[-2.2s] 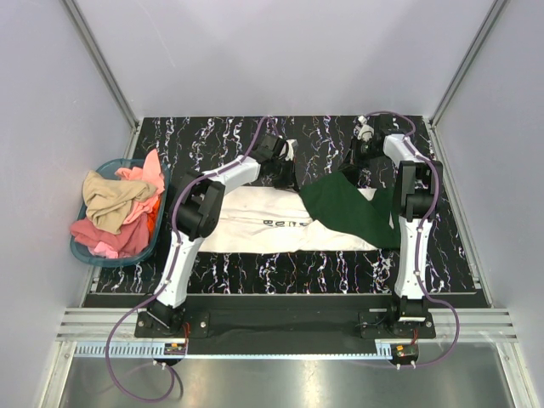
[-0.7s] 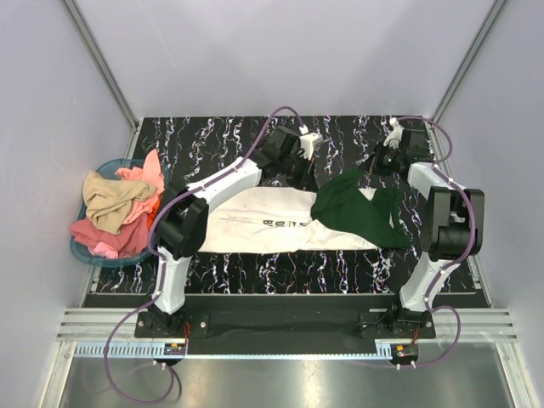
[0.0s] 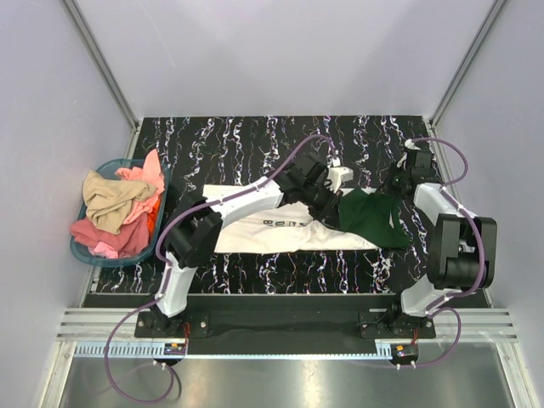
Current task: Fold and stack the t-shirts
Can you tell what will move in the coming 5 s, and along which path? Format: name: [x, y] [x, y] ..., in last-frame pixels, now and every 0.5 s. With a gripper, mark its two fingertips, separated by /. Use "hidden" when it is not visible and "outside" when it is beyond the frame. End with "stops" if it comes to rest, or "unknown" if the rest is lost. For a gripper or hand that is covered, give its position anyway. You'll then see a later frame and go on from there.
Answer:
white and green t-shirt: [302, 219] [302, 219] [302, 219] [302, 219] [302, 219] [302, 219] [302, 219] [302, 219] [302, 219] [300, 212] [300, 197]
robot's left gripper: [338, 226]/[340, 227] [343, 228]/[345, 230] [326, 231]/[327, 232] [324, 226]/[326, 227] [331, 212]/[333, 212] [322, 211]/[325, 212] [295, 226]/[299, 227] [255, 227]/[259, 226] [253, 220]/[258, 220] [255, 189]/[261, 190] [254, 186]/[260, 186]
robot's right gripper: [379, 191]/[380, 191] [369, 190]/[369, 190] [355, 201]/[355, 201] [360, 194]/[361, 195] [371, 200]/[371, 200] [373, 203]/[373, 203] [340, 211]/[340, 211] [353, 232]/[353, 232] [358, 220]/[359, 221] [363, 216]/[364, 216] [364, 170]/[365, 170]

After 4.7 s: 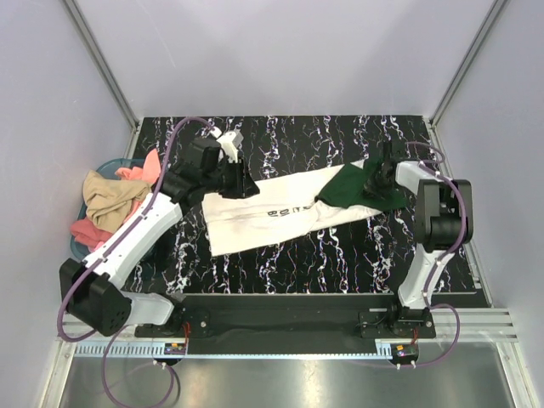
white and green t-shirt: [298, 205] [302, 191] [302, 190] [298, 213] [298, 218] [299, 216] [308, 207] [309, 213] [311, 219] [311, 217] [309, 207]
robot's left gripper: [251, 190]/[258, 190] [254, 193]/[260, 193] [242, 215]/[246, 215] [248, 255]/[252, 255] [265, 234]/[271, 234] [252, 231]/[258, 231] [247, 237]/[253, 237] [263, 260]/[263, 260] [260, 274]/[264, 274] [271, 240]/[276, 240] [282, 233]/[287, 234]
robot's right gripper: [364, 197]/[364, 197] [362, 162]/[364, 163] [381, 152]/[383, 154] [375, 171]/[382, 177] [369, 169]/[373, 174] [368, 157]/[368, 157] [367, 150]/[370, 154] [365, 163]/[367, 166] [321, 167]/[324, 168] [314, 163]/[317, 165] [314, 155]/[318, 158]

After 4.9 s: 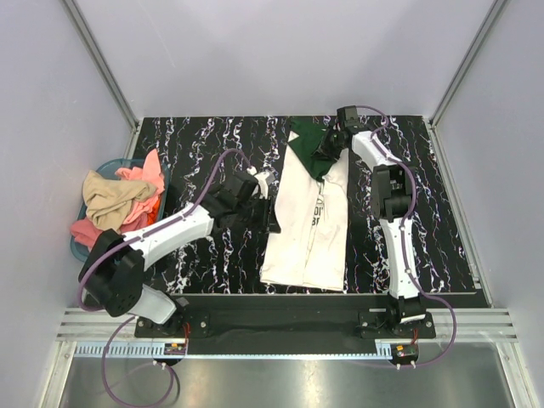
robot's left gripper: [276, 230]/[280, 231] [302, 251]/[308, 252] [313, 259]/[318, 261] [315, 261]/[315, 261] [309, 266]/[309, 266] [310, 254]/[313, 254] [256, 254]/[259, 254] [258, 271]/[259, 271] [263, 280]/[264, 280] [266, 274]/[269, 274] [256, 273]/[259, 273]
robot's right gripper: [313, 157]/[316, 159] [331, 145]/[338, 149] [350, 185]/[357, 189] [351, 195]/[357, 198] [345, 193]/[349, 195] [338, 231]/[343, 235] [300, 262]/[305, 263] [293, 277]/[293, 277] [297, 281]/[297, 281] [299, 274]/[303, 276] [336, 287]/[341, 289]

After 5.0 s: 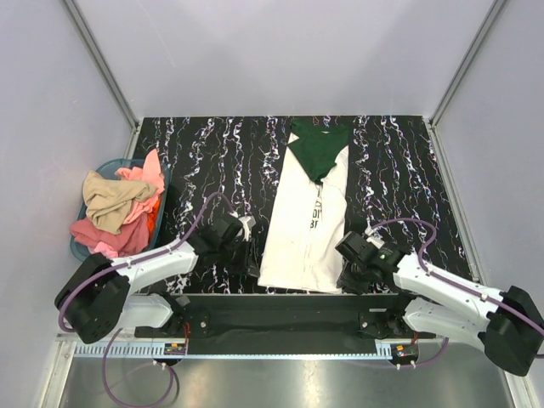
white and green t-shirt: [309, 207] [309, 207] [309, 207] [309, 207] [309, 207] [304, 202] [299, 196] stops
robot's left gripper: [255, 274]/[259, 274] [262, 253]/[267, 253] [284, 204]/[286, 204] [283, 220]/[284, 220] [282, 221]/[284, 221] [278, 216]/[279, 216] [271, 209]/[273, 209] [258, 239]/[262, 239] [255, 276]/[261, 275] [255, 276]/[262, 275] [255, 270]/[262, 270]
robot's right gripper: [339, 287]/[344, 289] [343, 290]/[345, 290] [337, 245]/[341, 247] [325, 164]/[328, 165] [323, 179]/[323, 179] [315, 171]/[315, 171] [307, 163]/[309, 164] [335, 217]/[342, 220] [339, 266]/[347, 271] [334, 265]/[342, 269] [333, 268]/[340, 270]

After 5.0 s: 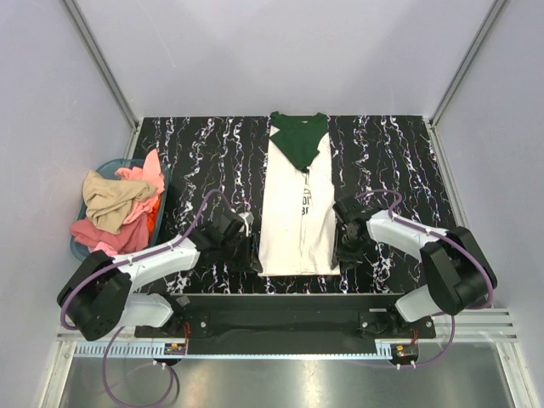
white and green t-shirt: [299, 196] [299, 196] [299, 196] [299, 189] [299, 180] [299, 171] [299, 166] [299, 162] stops
robot's left gripper: [255, 270]/[262, 270] [255, 272]/[261, 271] [260, 271]/[260, 271] [269, 250]/[269, 250] [276, 214]/[276, 214] [274, 186]/[274, 186] [271, 169]/[271, 169] [273, 160]/[273, 160] [270, 153]/[270, 153] stops
robot's right gripper: [334, 268]/[341, 270] [338, 270]/[339, 270] [338, 267]/[338, 267] [334, 250]/[334, 250] [330, 217]/[330, 217] [333, 189]/[333, 189] [333, 169]/[333, 169] [334, 160]/[334, 160] [335, 155]/[335, 155] stops

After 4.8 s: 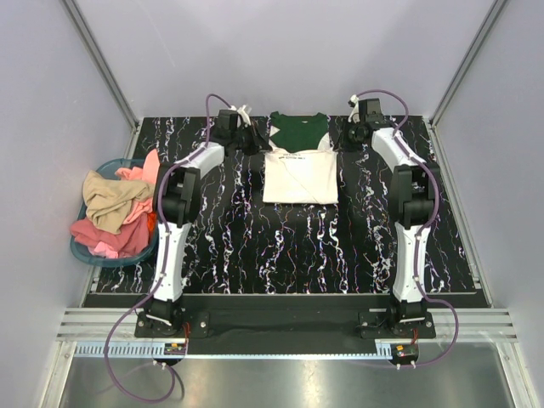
white and green t-shirt: [300, 160] [300, 160] [300, 160] [299, 161] [298, 163] [297, 165] [295, 167] [293, 168] stops
robot's left gripper: [270, 148]/[270, 148] [256, 163]/[262, 161] [264, 191]/[270, 189] [268, 195]/[270, 194] [267, 198]/[267, 198] [263, 201]/[263, 201] [260, 178]/[265, 177] [265, 167]/[270, 166] [252, 157]/[257, 155] [248, 181]/[254, 179] [268, 191]/[273, 190]
robot's right gripper: [335, 150]/[335, 150] [336, 151]/[344, 154] [331, 187]/[339, 190] [331, 196]/[337, 198] [335, 201]/[335, 201] [334, 201]/[334, 201] [330, 181]/[332, 182] [319, 159]/[319, 160] [316, 155]/[319, 157] [322, 165]/[330, 170] [300, 184]/[300, 184]

